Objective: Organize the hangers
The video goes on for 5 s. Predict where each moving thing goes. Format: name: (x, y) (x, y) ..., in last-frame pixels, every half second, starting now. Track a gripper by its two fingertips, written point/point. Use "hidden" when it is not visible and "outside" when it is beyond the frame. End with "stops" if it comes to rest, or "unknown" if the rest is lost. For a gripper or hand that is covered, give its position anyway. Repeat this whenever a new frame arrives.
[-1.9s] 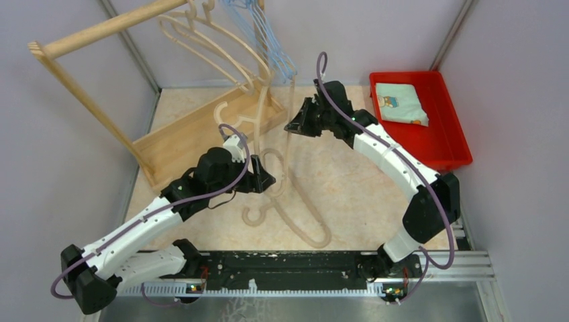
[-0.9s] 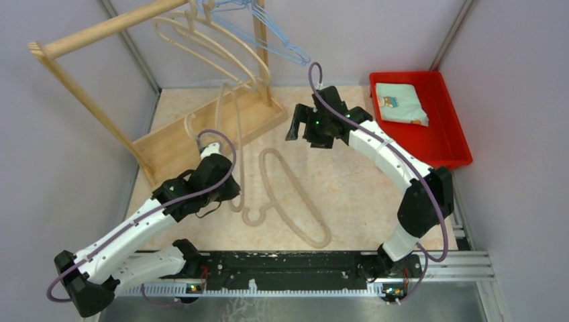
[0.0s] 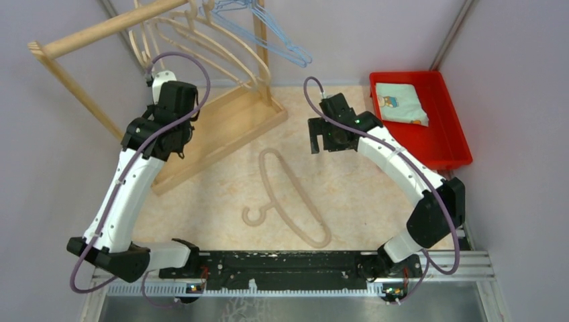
beige plastic hanger: (157, 60) (165, 51) (171, 48) (175, 50) (176, 50) (176, 50) (172, 52) (170, 56) stops
robot's left gripper: (172, 123)/(173, 123) (176, 93)/(177, 93) (182, 89)/(183, 89) (178, 106)/(198, 101) (174, 116)/(202, 109) (172, 116)/(199, 107) (173, 95)/(201, 86) (163, 86)/(192, 77) (170, 88)/(198, 82) (168, 98)/(196, 93) (179, 134)/(205, 132)
robot's right gripper: (316, 149)/(343, 146) (319, 154)/(346, 150) (324, 161)/(350, 156) (322, 166)/(348, 161) (311, 186)/(335, 177) (304, 192)/(326, 181) (304, 190)/(327, 180) (304, 190)/(326, 180) (301, 188)/(323, 177) (296, 189)/(315, 177) (294, 190)/(309, 180)

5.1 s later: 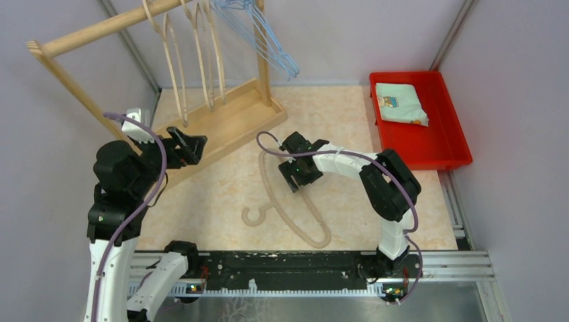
beige plastic hanger: (289, 200) (291, 177) (290, 153) (275, 137) (249, 133) (242, 128) (227, 133) (190, 123) (149, 89) (144, 64) (145, 56)
robot's left gripper: (181, 139)/(206, 137) (199, 167)/(221, 165) (217, 173)/(235, 173) (232, 172)/(245, 174) (243, 172)/(257, 175) (251, 176)/(259, 177) (244, 180)/(245, 180) (209, 184)/(210, 184) (180, 142)/(180, 141) (162, 105)/(163, 104) (169, 102)/(170, 102)
robot's right gripper: (294, 191)/(309, 182) (300, 187)/(301, 187) (312, 135)/(313, 135) (299, 135)/(301, 135) (269, 129)/(270, 130) (260, 128)/(261, 129) (254, 130)/(274, 139) (266, 138)/(288, 146) (291, 155)/(316, 157) (300, 159)/(325, 160) (306, 160)/(331, 161)

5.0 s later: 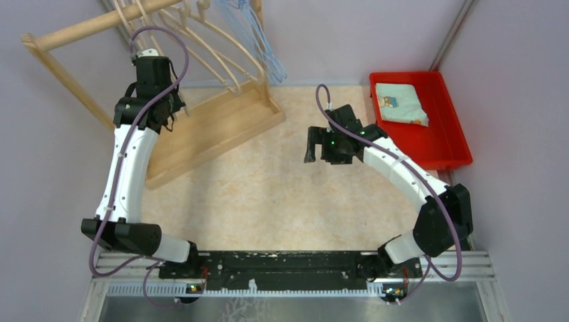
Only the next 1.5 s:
beige plastic hanger: (146, 56) (150, 57) (156, 59) (160, 60)
robot's left gripper: (169, 103)/(170, 103) (169, 116)/(185, 110) (170, 138)/(197, 128) (207, 171)/(233, 165)
robot's right gripper: (306, 160)/(331, 161) (308, 161)/(333, 162) (312, 165)/(338, 163) (318, 164)/(344, 160)

